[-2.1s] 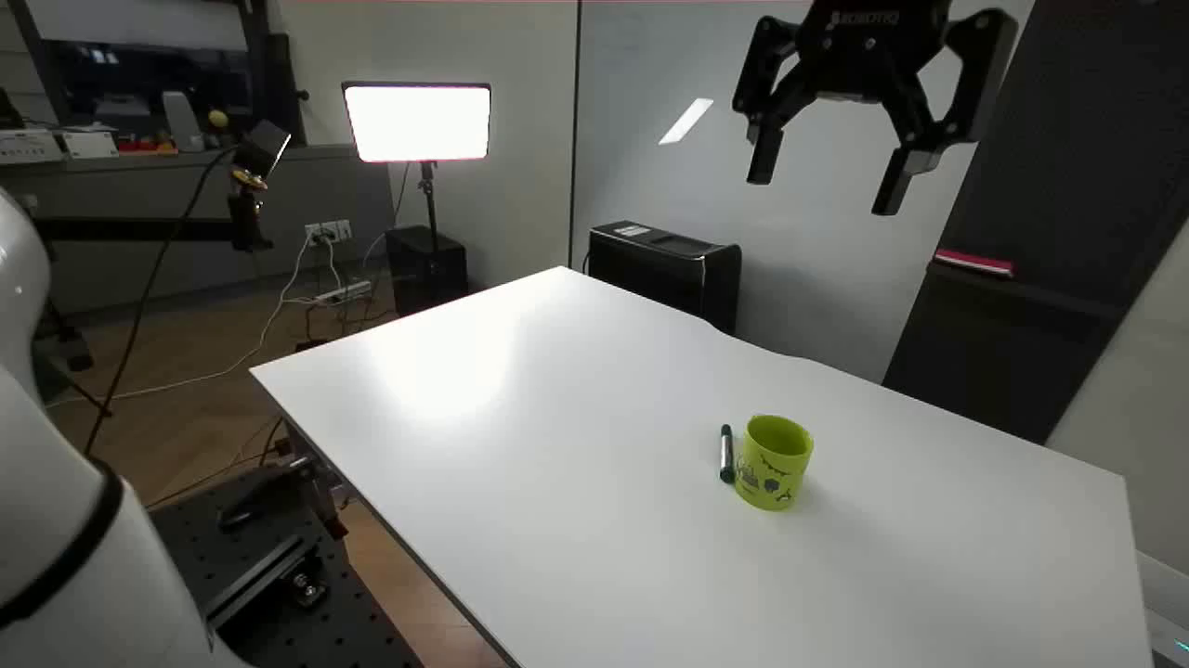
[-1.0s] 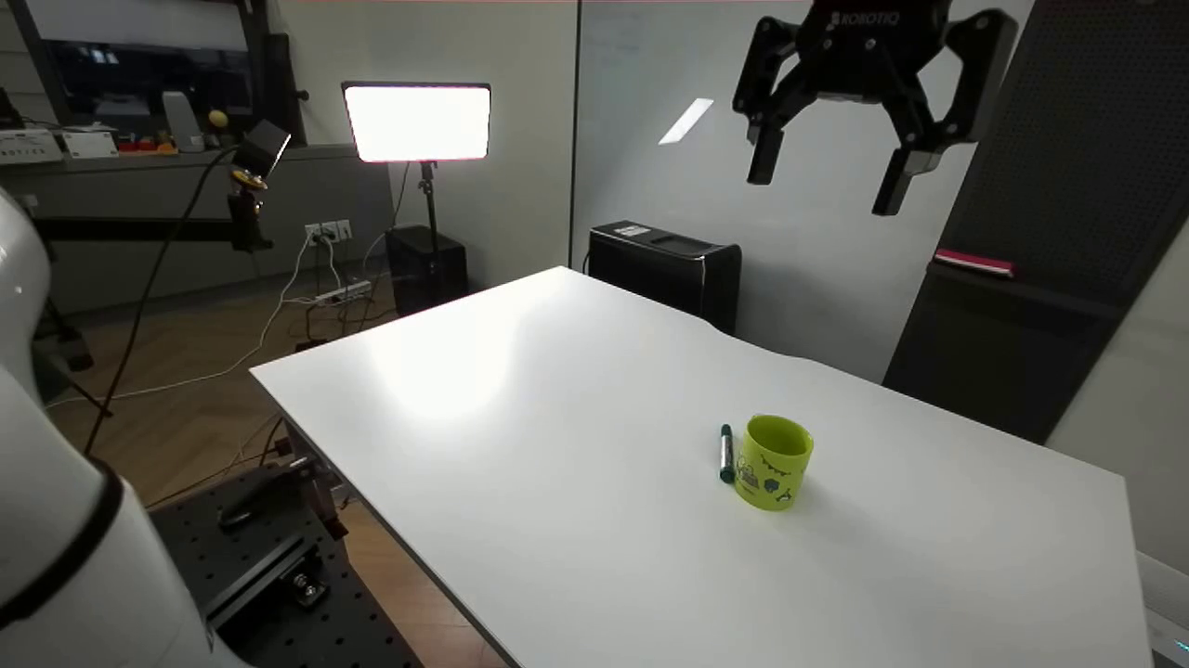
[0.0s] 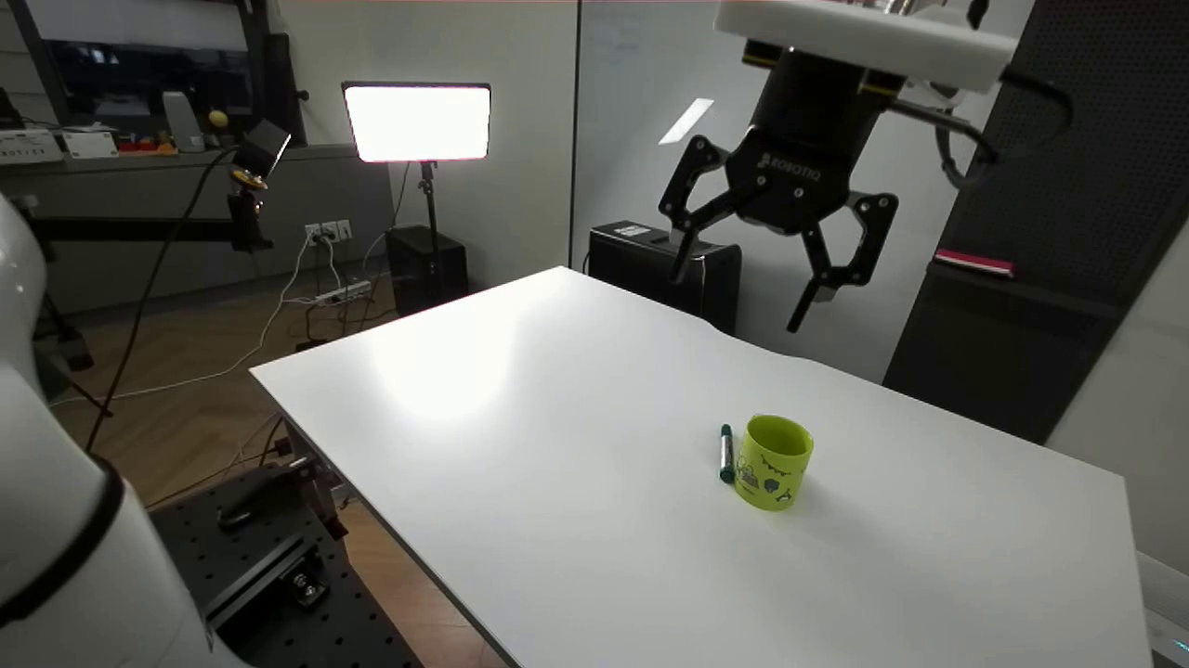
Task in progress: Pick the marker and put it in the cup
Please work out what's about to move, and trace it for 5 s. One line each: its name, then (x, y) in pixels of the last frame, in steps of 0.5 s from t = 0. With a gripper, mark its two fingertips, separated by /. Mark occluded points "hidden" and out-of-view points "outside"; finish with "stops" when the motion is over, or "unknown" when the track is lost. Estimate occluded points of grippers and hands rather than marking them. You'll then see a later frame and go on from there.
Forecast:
gripper: (789, 324)/(682, 281) (784, 396)/(688, 370) (743, 415)/(655, 389) (741, 416)/(653, 390) (749, 415)/(662, 392) (788, 402)/(703, 390) (837, 392)/(753, 382) (862, 379)/(783, 370) (844, 366)/(773, 359) (811, 362)/(746, 356) (795, 377)/(732, 369)

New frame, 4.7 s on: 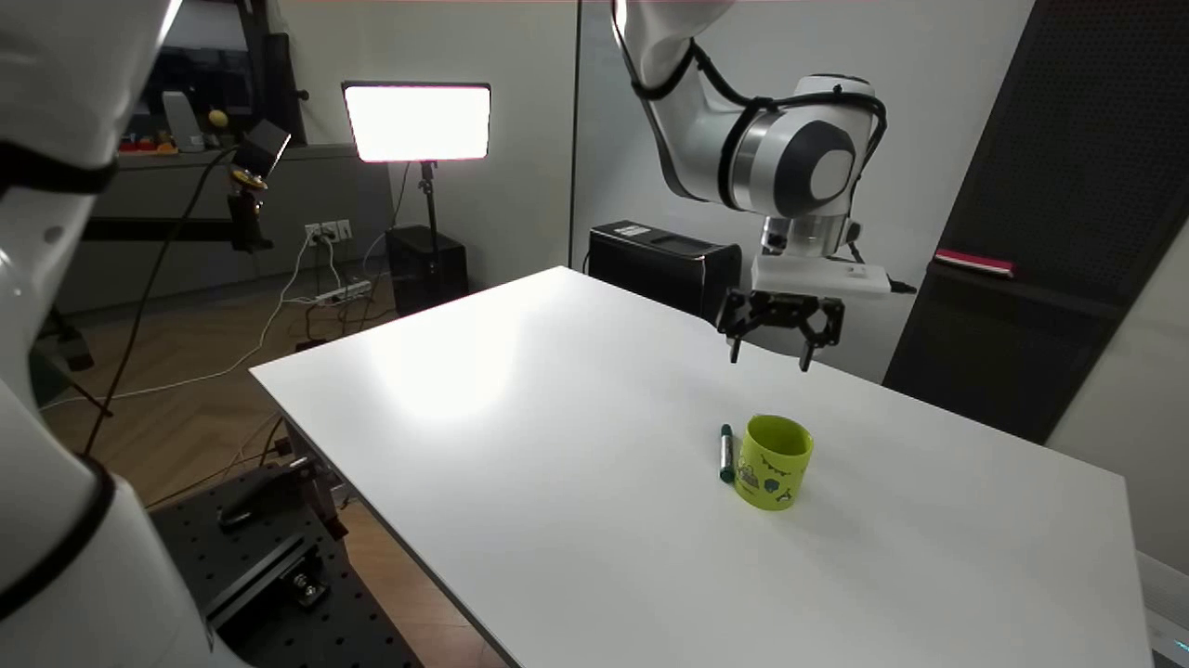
gripper: (802, 368)/(738, 361) (791, 385)/(728, 376) (780, 399)/(718, 390) (766, 406)/(706, 396) (758, 414)/(699, 405) (761, 419)/(702, 410) (764, 417)/(708, 407) (766, 407)/(707, 400) (747, 418)/(688, 413) (744, 424)/(685, 419) (739, 433)/(681, 427)

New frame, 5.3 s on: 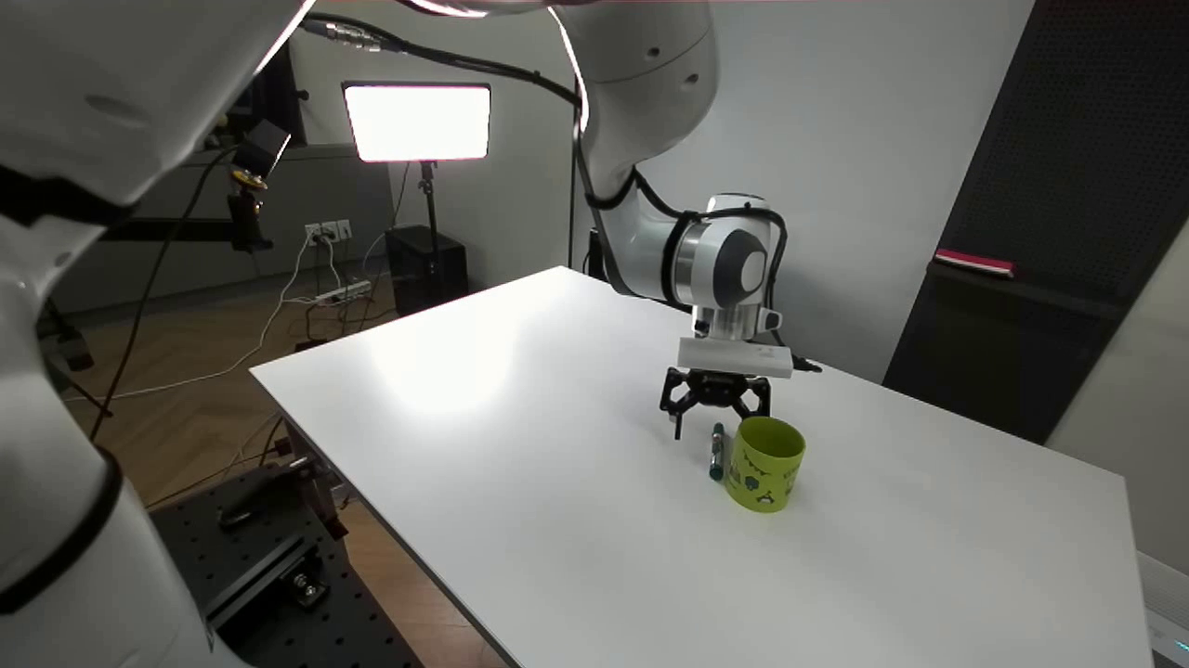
green marker: (717, 451) (717, 451) (717, 451) (717, 451) (717, 451) (717, 451) (717, 451) (717, 451) (724, 454) (734, 458) (753, 449)
lime green cup: (764, 464) (767, 471) (780, 483) (782, 486) (782, 486) (782, 486) (782, 486) (782, 486) (783, 489) (785, 493) (789, 499)
gripper: (739, 444)/(681, 436) (745, 451)/(685, 443) (764, 450)/(701, 440) (780, 423)/(715, 415) (760, 407)/(698, 404) (756, 411)/(696, 407) (750, 429)/(692, 416) (748, 443)/(690, 428) (745, 458)/(690, 443) (744, 479)/(717, 472) (762, 491)/(746, 486)

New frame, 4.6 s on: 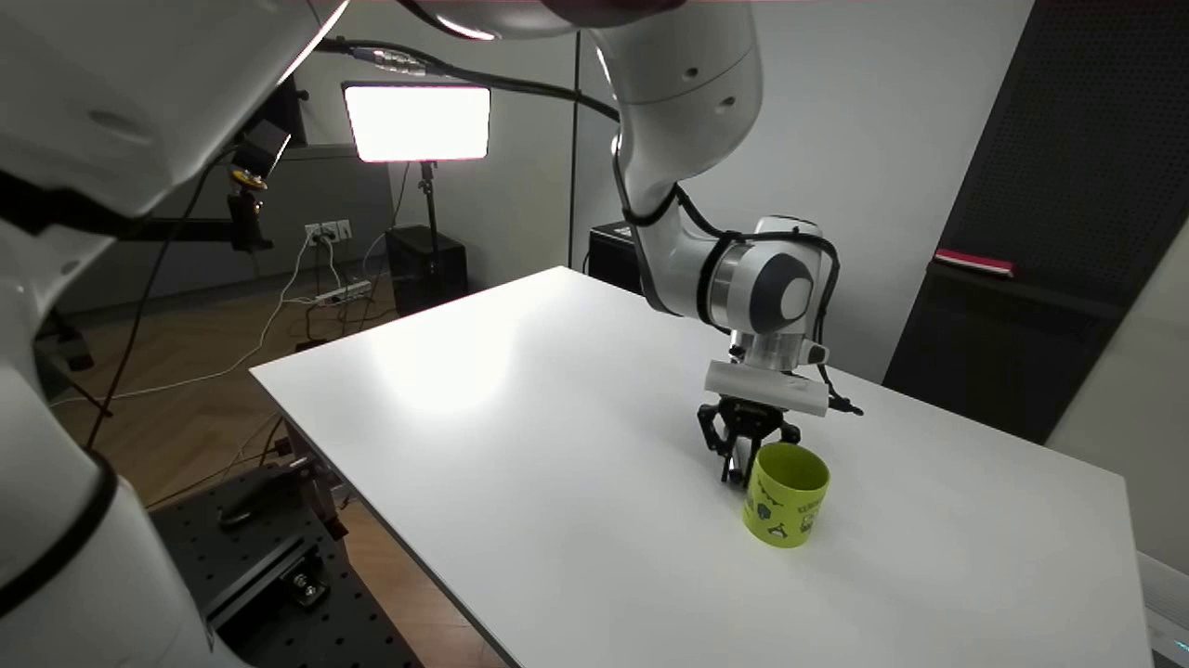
green marker: (736, 458) (757, 447) (778, 436) (817, 383) (853, 358) (830, 364) (806, 369) (808, 374) (784, 379) (765, 389) (745, 414)
gripper: (746, 484)/(725, 478) (764, 491)/(748, 486) (786, 460)/(769, 456) (831, 407)/(813, 405) (861, 388)/(837, 380) (826, 384)/(805, 368) (790, 404)/(778, 386) (788, 403)/(781, 385) (762, 392)/(759, 374) (744, 396)/(743, 378) (719, 421)/(721, 403)

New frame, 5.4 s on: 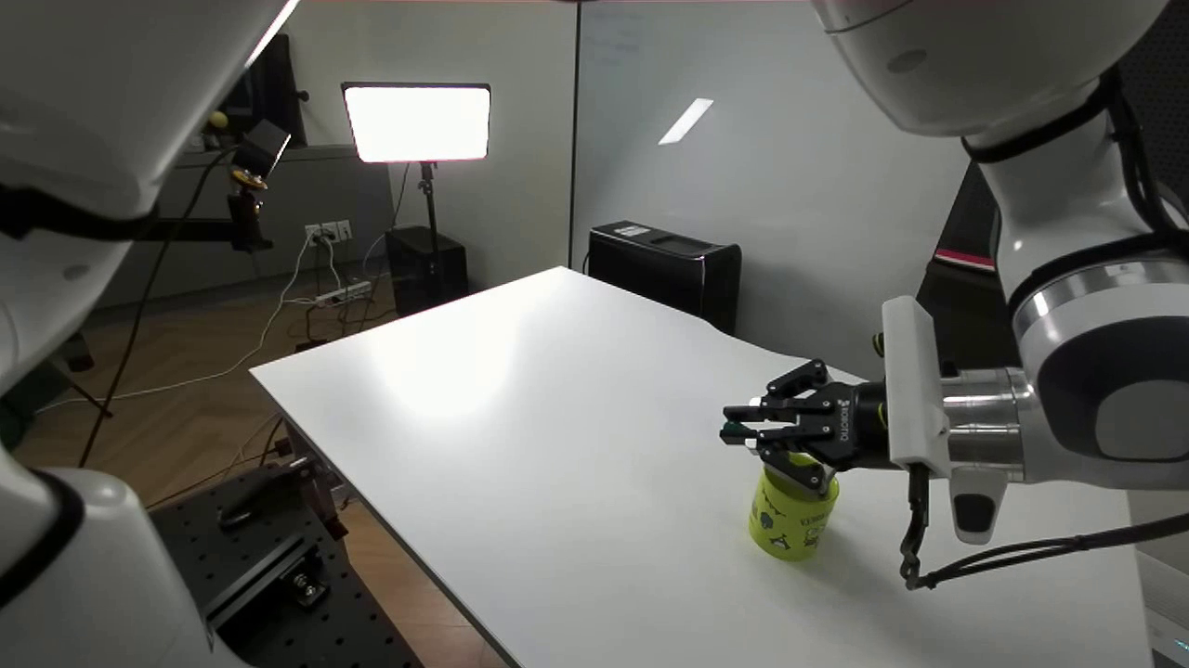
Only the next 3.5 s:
green marker: (747, 436) (756, 454) (767, 472) (777, 485) (780, 494) stops
gripper: (722, 439)/(725, 421) (732, 457)/(735, 438) (745, 476)/(748, 456) (756, 488)/(759, 468) (755, 503)/(759, 459) (783, 516)/(763, 437) (760, 461)/(707, 398) (703, 443)/(637, 402)

